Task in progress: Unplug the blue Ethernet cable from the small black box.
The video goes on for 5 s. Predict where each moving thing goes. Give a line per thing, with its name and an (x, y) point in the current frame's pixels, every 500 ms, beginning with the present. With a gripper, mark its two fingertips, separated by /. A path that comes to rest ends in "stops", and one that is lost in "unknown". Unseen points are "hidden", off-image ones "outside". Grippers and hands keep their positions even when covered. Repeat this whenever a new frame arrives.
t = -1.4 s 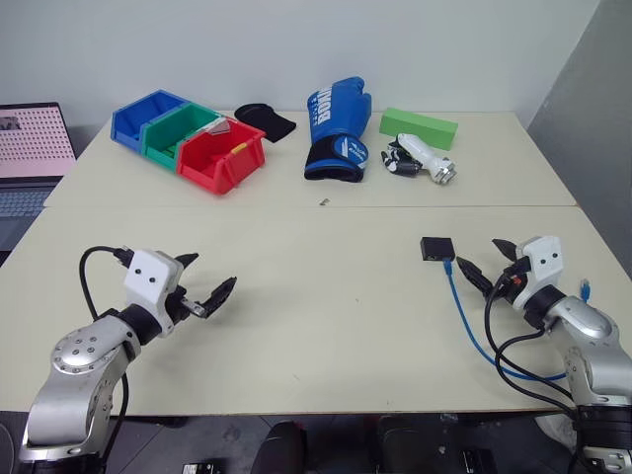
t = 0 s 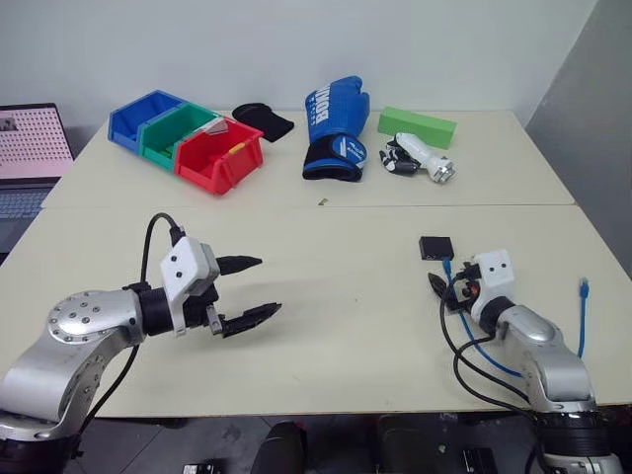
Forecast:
small black box: (436, 248) (402, 258) (358, 271) (315, 284) (307, 291) (302, 290) (299, 290) (299, 294) (299, 296) (298, 294) (293, 291)
blue Ethernet cable: (507, 340) (493, 326) (475, 310) (458, 293) (450, 295) (448, 297) (447, 299) (447, 300) (447, 301) (447, 302) (452, 301)
left gripper: (262, 261)/(281, 304) (277, 267)/(293, 305) (293, 270)/(306, 302) (309, 274)/(318, 299) (308, 284)/(314, 295) (305, 286)/(309, 294) (306, 287)/(308, 295) (306, 290)/(307, 301) (305, 291)/(306, 303) (305, 290)/(306, 302) (300, 286)/(301, 298)
right gripper: (429, 274)/(468, 262) (404, 270)/(427, 261) (370, 270)/(380, 260) (337, 271)/(333, 260) (329, 276)/(325, 264) (331, 284)/(326, 262) (339, 302)/(335, 247) (323, 296)/(329, 255) (319, 293)/(322, 264) (318, 288)/(321, 274) (332, 277)/(335, 270)

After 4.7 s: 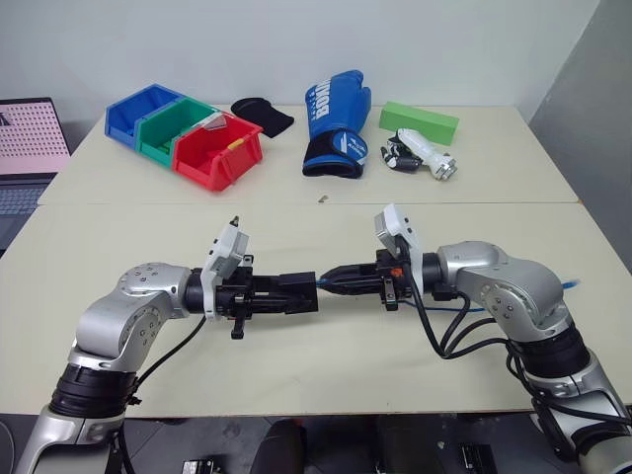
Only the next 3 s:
small black box: (298, 293) (289, 288) (277, 282) (253, 265) (189, 234) (183, 241) (183, 241)
blue Ethernet cable: (447, 302) (458, 299) (470, 295) (478, 291) stops
left gripper: (305, 288)/(306, 300) (295, 283)/(297, 296) (283, 277)/(285, 289) (257, 259)/(263, 270) (187, 226)/(199, 232) (179, 237)/(199, 243) (154, 260)/(196, 268)
right gripper: (318, 286)/(321, 277) (346, 268)/(349, 262) (380, 246)/(385, 241) (388, 230)/(405, 213) (334, 252)/(342, 215) (325, 265)/(332, 227) (338, 276)/(345, 240)

